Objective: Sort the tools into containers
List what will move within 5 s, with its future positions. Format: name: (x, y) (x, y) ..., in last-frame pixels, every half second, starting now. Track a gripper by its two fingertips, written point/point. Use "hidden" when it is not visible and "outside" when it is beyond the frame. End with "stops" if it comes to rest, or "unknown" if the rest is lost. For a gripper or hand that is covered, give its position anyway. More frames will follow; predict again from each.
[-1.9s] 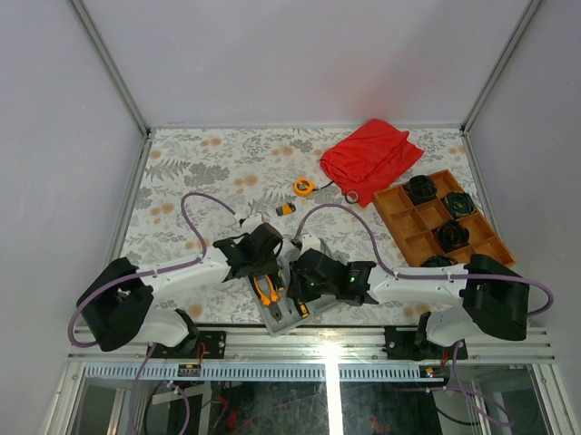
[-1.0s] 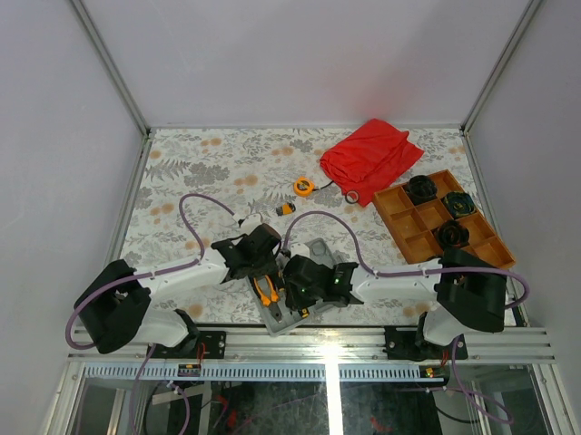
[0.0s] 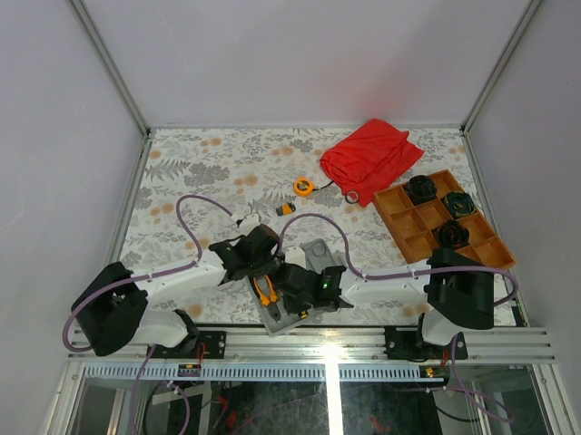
robot's right gripper: (287, 306)/(287, 306) (292, 306)/(292, 306) (296, 305)/(301, 303) (296, 309)/(299, 307) (298, 310)/(299, 309) (295, 301)/(298, 300) (297, 303)/(297, 303) (295, 303)/(295, 303) (295, 305)/(295, 305) stops

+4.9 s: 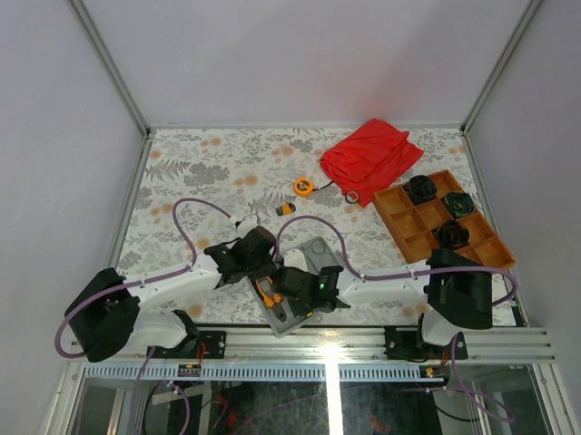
grey tool case: (299, 286) (299, 287) (299, 288) (299, 289) (301, 288) (308, 283) (314, 279) stops
orange-handled pliers: (271, 297) (269, 295) (269, 296) (269, 297) (271, 297) (279, 293) (285, 290) stops
black and yellow screwdriver: (297, 294) (295, 295) (295, 295) (296, 296) (297, 295) (304, 290) (310, 285) stops
robot's left gripper: (272, 267)/(274, 266) (274, 267)/(275, 267) (276, 263)/(277, 263) (273, 266)/(274, 266) (274, 269)/(274, 269) (282, 264)/(283, 264) (285, 263)/(286, 262) stops
robot's right gripper: (296, 308)/(296, 308) (294, 309)/(294, 309) (282, 310)/(282, 310) (288, 310)/(288, 310) (299, 309)/(299, 309) (312, 301)/(312, 301) stops

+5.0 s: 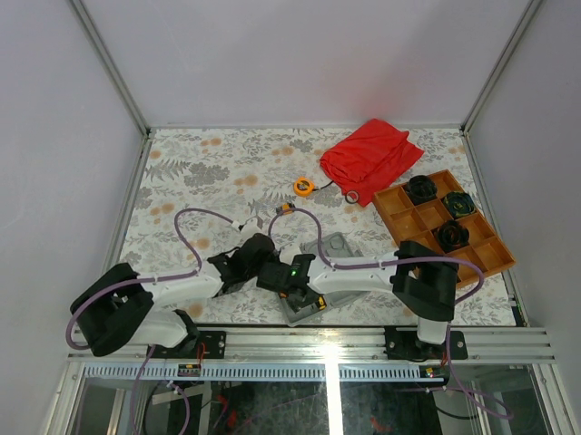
orange-handled pliers: (285, 288) (286, 289) (287, 289) (287, 288) (281, 285) (282, 285) (282, 283) (279, 277) (276, 272) stops
black and yellow screwdriver: (311, 285) (311, 285) (311, 285) (311, 285) (306, 281) (306, 281) (307, 282) (304, 280) stops
black and yellow screwdriver: hidden hidden (300, 278) (300, 278) (294, 275) (294, 274) (295, 273) (293, 270) stops
robot's left gripper: (287, 265)/(287, 265) (280, 274)/(284, 273) (271, 274)/(275, 273) (261, 285)/(265, 283) (259, 285)/(263, 284) (254, 280)/(259, 279) (258, 276)/(264, 275) (250, 267)/(258, 265) (238, 243)/(254, 240) (230, 241)/(249, 239) (233, 235)/(256, 233)
robot's right gripper: (313, 303)/(313, 302) (309, 301)/(313, 299) (307, 282)/(313, 280) (302, 276)/(304, 275) (293, 273)/(296, 272) (322, 251)/(327, 249) (323, 292)/(327, 290) (319, 273)/(326, 270) (325, 244)/(348, 238) (320, 234)/(346, 229) (307, 214)/(332, 206)

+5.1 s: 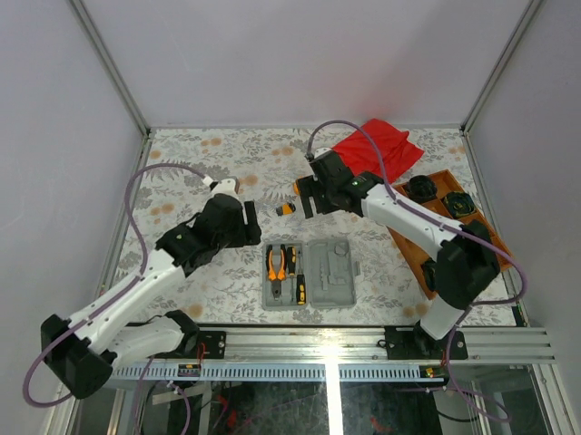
orange tape measure: (303, 187) (303, 187) (303, 187) (303, 187) (304, 191) (313, 210) (318, 221) (316, 222) (317, 221) (323, 219) (324, 219)
robot's left gripper: (235, 231)/(258, 230) (223, 220)/(245, 215) (220, 219)/(242, 214) (215, 218)/(236, 212) (217, 219)/(238, 213) (217, 219)/(238, 213) (217, 218)/(238, 212) (221, 221)/(241, 215) stops
robot's right gripper: (307, 211)/(332, 203) (295, 182)/(319, 181) (295, 168)/(317, 178) (294, 177)/(316, 188) (297, 181)/(315, 187) (304, 210)/(322, 206) (304, 216)/(330, 210) (299, 222)/(324, 220) (308, 225)/(331, 222) (311, 221)/(337, 218) (311, 218)/(335, 217)

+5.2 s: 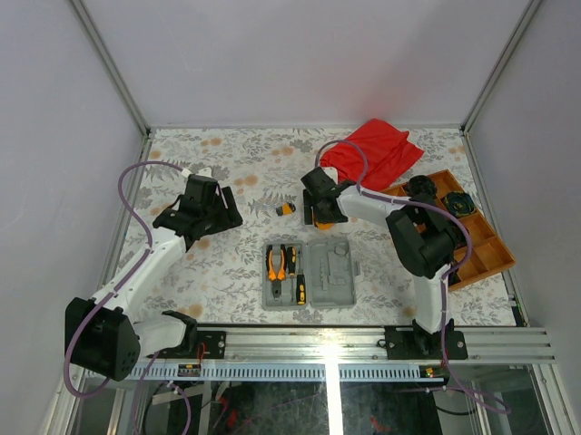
orange tape measure: (324, 219) (328, 220) (337, 225) (342, 242) (339, 261) (338, 280) (343, 293) (346, 294) (344, 288) stops
robot's left gripper: (219, 223)/(239, 217) (219, 223)/(239, 217) (219, 223)/(239, 217) (223, 223)/(241, 217) (247, 235)/(263, 229) (256, 246)/(272, 241) stops
robot's right gripper: (313, 221)/(336, 220) (317, 221)/(335, 219) (328, 220)/(348, 217) (330, 241)/(350, 241) (332, 259)/(351, 262) (327, 280)/(347, 282) (334, 293)/(355, 294) (340, 293)/(361, 293) (334, 283)/(355, 282) (332, 282)/(353, 281) (332, 289)/(353, 288)

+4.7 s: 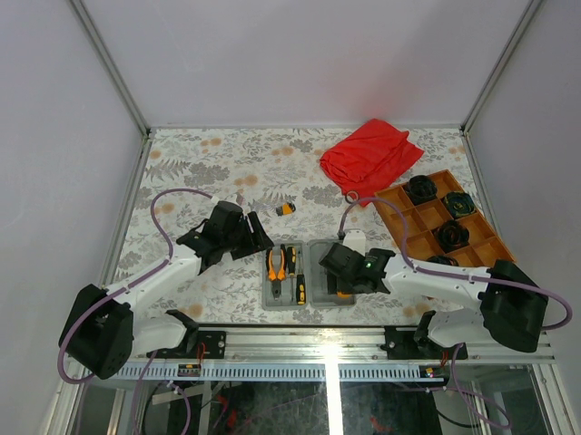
robot's left gripper: (256, 249)/(272, 243) (256, 250)/(272, 244) (256, 253)/(272, 247) (255, 254)/(271, 248) (254, 257)/(270, 251) (257, 262)/(273, 257) (263, 269)/(279, 265) stops
robot's right gripper: (333, 287)/(354, 286) (332, 289)/(353, 288) (330, 290)/(352, 289) (330, 291)/(352, 290) (332, 285)/(344, 282) (336, 289)/(346, 286) (337, 296)/(348, 291) (331, 283)/(343, 279) (330, 285)/(341, 281) (331, 286)/(342, 283) (328, 286)/(337, 283)

